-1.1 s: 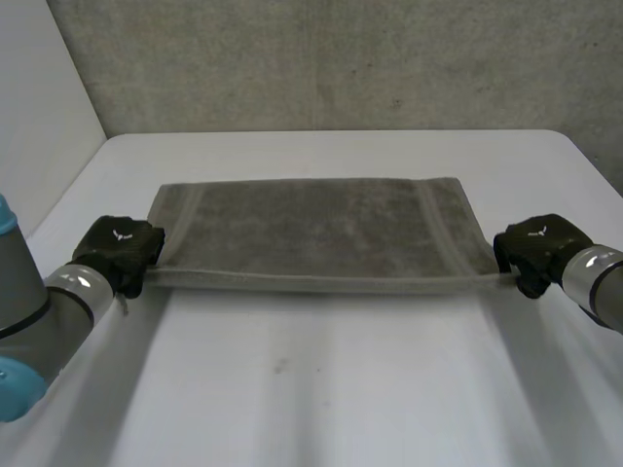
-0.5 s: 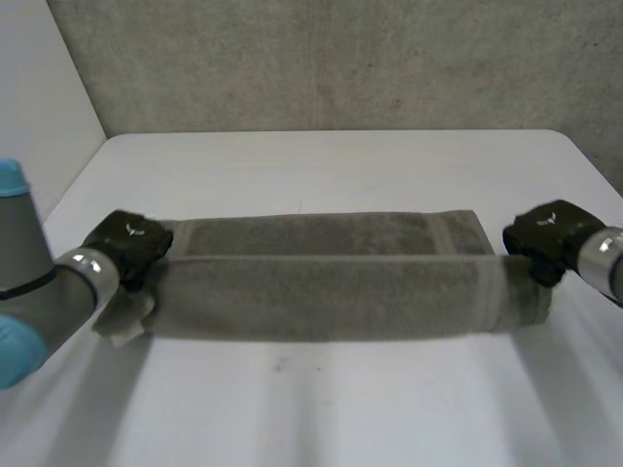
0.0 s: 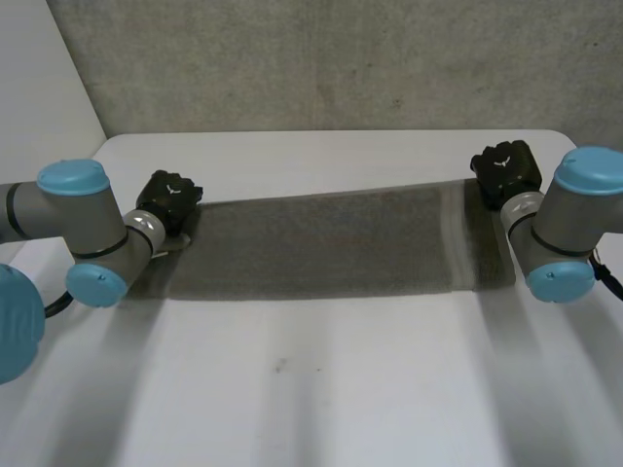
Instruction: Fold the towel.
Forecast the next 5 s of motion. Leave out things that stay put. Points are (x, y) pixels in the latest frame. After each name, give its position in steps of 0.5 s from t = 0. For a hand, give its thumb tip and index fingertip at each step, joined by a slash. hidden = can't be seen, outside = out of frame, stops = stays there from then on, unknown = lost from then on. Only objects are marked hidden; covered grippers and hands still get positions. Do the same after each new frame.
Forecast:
gray towel: (327, 245) (314, 254) (312, 255) (312, 255) (312, 255) (312, 255) (312, 255) (343, 259) (380, 264) (386, 262) (354, 272)
left black robot hand: (191, 212)/(200, 197) (177, 212)/(204, 144) (164, 213)/(205, 152) (169, 223)/(204, 156) (155, 220)/(176, 151) (146, 230)/(167, 156) (165, 273)/(173, 189) (169, 282)/(175, 196) (171, 284)/(176, 197) (172, 284)/(177, 196) (177, 286)/(182, 198)
right black robot hand: (483, 185)/(474, 169) (487, 215)/(464, 140) (492, 231)/(466, 151) (491, 244)/(466, 166) (492, 259)/(467, 182) (492, 265)/(473, 196) (492, 282)/(482, 250) (504, 253)/(495, 230) (518, 212)/(509, 192) (399, 215)/(381, 182) (326, 307)/(289, 229)

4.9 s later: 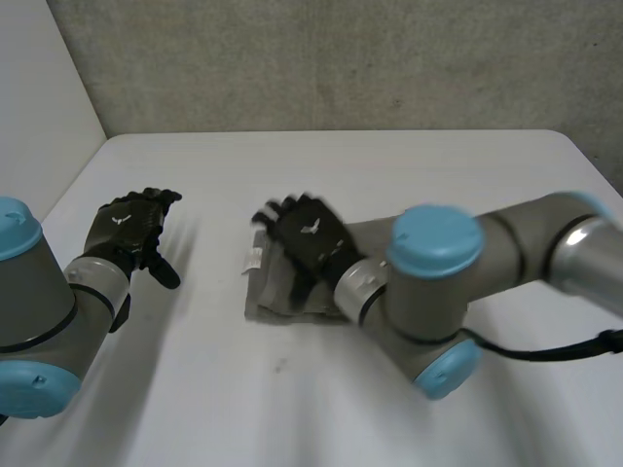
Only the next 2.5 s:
gray towel: (354, 272) (353, 270) (330, 273) (310, 275) stops
left black robot hand: (176, 285)/(181, 197) (182, 288)/(188, 199) (179, 278)/(183, 186) (187, 274)/(189, 182) (244, 296)/(241, 212) (277, 309)/(273, 231)
right black robot hand: (295, 306)/(254, 219) (449, 311)/(430, 271) (360, 321)/(326, 272) (297, 325)/(254, 267) (338, 309)/(308, 237) (362, 300)/(341, 220)

